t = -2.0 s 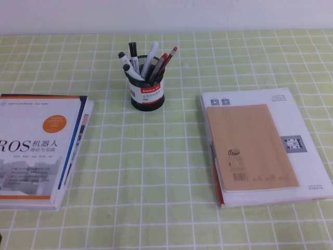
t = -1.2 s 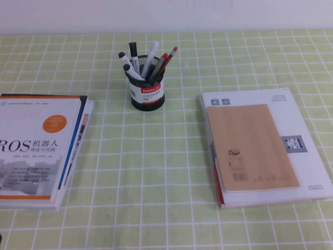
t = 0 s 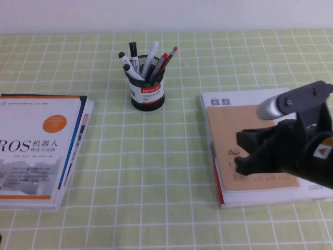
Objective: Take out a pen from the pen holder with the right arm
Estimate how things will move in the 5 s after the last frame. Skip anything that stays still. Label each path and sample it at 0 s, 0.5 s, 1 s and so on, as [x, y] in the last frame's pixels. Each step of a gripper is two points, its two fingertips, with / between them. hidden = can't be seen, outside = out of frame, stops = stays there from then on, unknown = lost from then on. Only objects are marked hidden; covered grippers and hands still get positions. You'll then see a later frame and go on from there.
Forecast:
white marker with black cap: [141, 83] [141, 83] [141, 83] [141, 83] hidden hidden hidden hidden [163, 72] [182, 133] [184, 161]
black robot gripper: [238, 134]/[255, 130] [173, 117]/[193, 107] [116, 92]/[138, 81] [117, 81]/[137, 69] [122, 74]/[135, 66] [129, 68]/[136, 63] [136, 53]/[143, 49] [142, 37]/[150, 34] [156, 51]/[164, 49] [175, 107]/[184, 106] [178, 137]/[187, 136]

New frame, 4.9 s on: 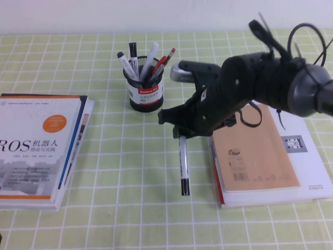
white marker with black cap: [184, 161] [185, 160] [187, 160] [189, 159] stops
black robot gripper: [178, 137]/[187, 136] [178, 136]/[186, 135] [205, 150]/[216, 148] [251, 173]/[264, 170] [297, 196]/[313, 191] outside outside outside outside outside outside

